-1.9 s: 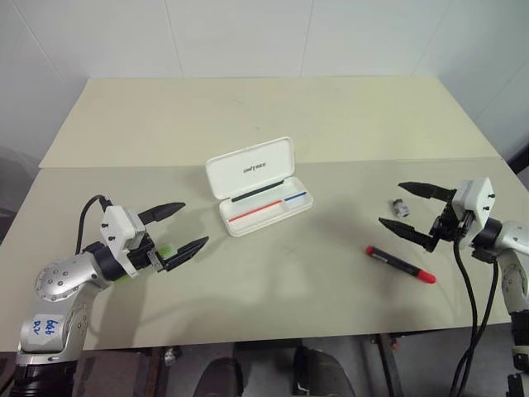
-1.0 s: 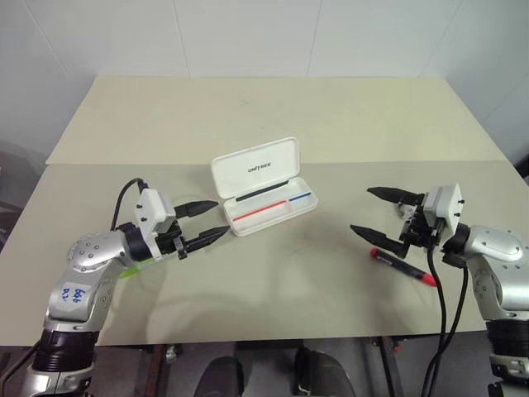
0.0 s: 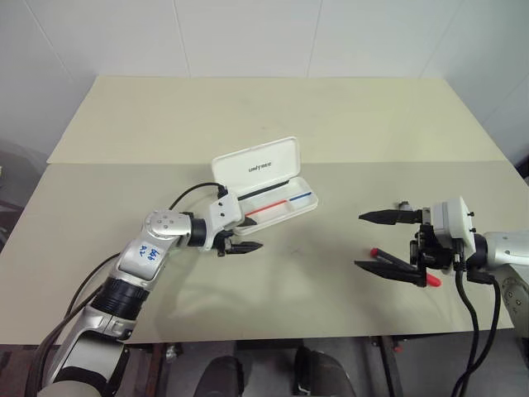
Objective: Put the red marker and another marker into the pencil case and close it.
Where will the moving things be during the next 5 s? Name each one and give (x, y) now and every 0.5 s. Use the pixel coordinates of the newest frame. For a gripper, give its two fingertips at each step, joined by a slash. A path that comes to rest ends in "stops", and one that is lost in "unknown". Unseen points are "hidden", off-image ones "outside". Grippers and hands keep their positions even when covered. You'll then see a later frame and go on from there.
white pencil case: (264, 186) (263, 186) (271, 187) (291, 208) (303, 222) (302, 223) (300, 222) (295, 221) (289, 221) stops
red and black marker: (406, 268) (405, 267) (407, 269) (411, 271) (412, 271) (410, 271) (409, 270) (403, 266) (396, 262) (388, 257) (345, 249)
green highlighter: hidden hidden hidden hidden (158, 253) (157, 254) (155, 255) (150, 258) (144, 261) (139, 264) (139, 264)
small grey eraser: (406, 210) (405, 210) (409, 212) (412, 214) (412, 214) (412, 214) (411, 213) (405, 211) (398, 208) (391, 206) hidden
left gripper: (257, 223)/(263, 245) (256, 225)/(260, 239) (257, 227)/(261, 235) (268, 246)/(271, 253) (275, 259)/(276, 275) (284, 249)/(288, 284) (258, 227)/(263, 269) (241, 217)/(246, 260) (228, 210)/(234, 254) (216, 203)/(222, 248) (213, 206)/(222, 250)
right gripper: (359, 218)/(354, 262) (368, 202)/(361, 248) (371, 193)/(365, 239) (371, 190)/(364, 237) (370, 189)/(363, 236) (362, 193)/(356, 238) (395, 215)/(379, 252) (400, 231)/(386, 258) (396, 243)/(386, 261) (392, 256)/(387, 264) (349, 243)/(347, 257)

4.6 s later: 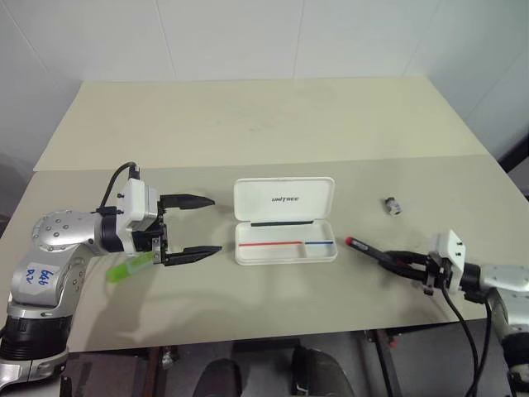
red and black marker: (379, 256) (336, 248) (293, 240) (272, 230) (271, 230) (270, 229) (270, 229) (274, 229) stops
green highlighter: (139, 264) (139, 264) (139, 265) (138, 265) (137, 266) (136, 266) (136, 267) (144, 263) (179, 237) (245, 238) (271, 249)
left gripper: (215, 203)/(222, 247) (212, 206)/(222, 250) (210, 210)/(221, 254) (191, 218)/(205, 259) (146, 235)/(166, 271) (101, 252)/(126, 283) (117, 253)/(136, 281) (134, 263)/(143, 275) (170, 235)/(179, 250) (235, 233)/(238, 251) (262, 240)/(264, 260)
right gripper: (383, 253)/(379, 263) (341, 240)/(339, 256) (299, 228)/(300, 249) (288, 212)/(292, 245) (307, 198)/(310, 237) (326, 184)/(328, 228) (330, 194)/(335, 239) (328, 195)/(335, 242) (328, 197)/(335, 243) (333, 208)/(338, 252) (346, 210)/(346, 256)

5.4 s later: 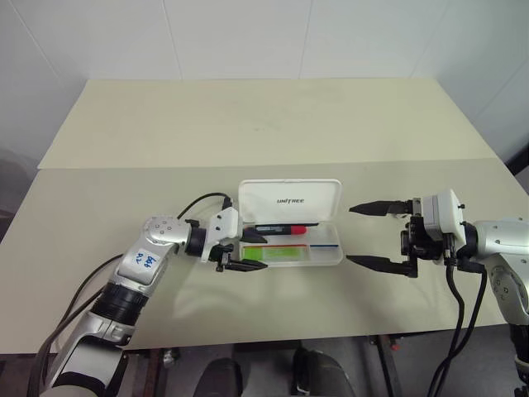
small grey eraser: (399, 209) (399, 209) (399, 209) (395, 207) (379, 208) (358, 222) (336, 237) (320, 250) stops
left gripper: (267, 241)/(268, 265) (271, 225)/(273, 263) (247, 195)/(253, 238) (235, 177)/(244, 221) (234, 179)/(243, 224) (234, 185)/(243, 230) (236, 194)/(245, 238) (237, 200)/(247, 245) (224, 202)/(231, 231) (212, 205)/(215, 217) (198, 185)/(200, 189)
right gripper: (349, 210)/(346, 256) (365, 191)/(345, 223) (392, 200)/(371, 210) (395, 200)/(383, 204) (373, 200)/(367, 207) (347, 216)/(345, 225) (325, 231)/(325, 243) (306, 240)/(309, 261) (328, 218)/(328, 246) (350, 197)/(347, 231) (361, 184)/(355, 223)

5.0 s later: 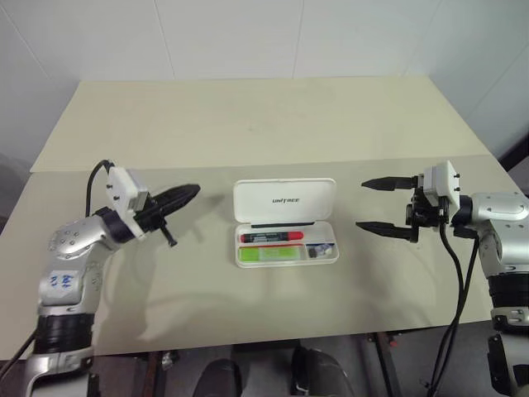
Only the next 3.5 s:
white pencil case: (286, 223) (286, 226) (288, 239) (291, 243) stops
left gripper: (198, 185)/(200, 189) (224, 181)/(225, 184) (250, 212)/(251, 215) (266, 244)/(267, 248) (281, 242)/(282, 245) (282, 224)/(283, 226) (235, 201)/(246, 222) (200, 186)/(219, 222)
right gripper: (361, 184)/(355, 223) (354, 187)/(348, 226) (349, 186)/(344, 225) (349, 185)/(342, 226) (348, 191)/(339, 231) (347, 188)/(338, 229) (348, 187)/(339, 226) (361, 184)/(350, 222)

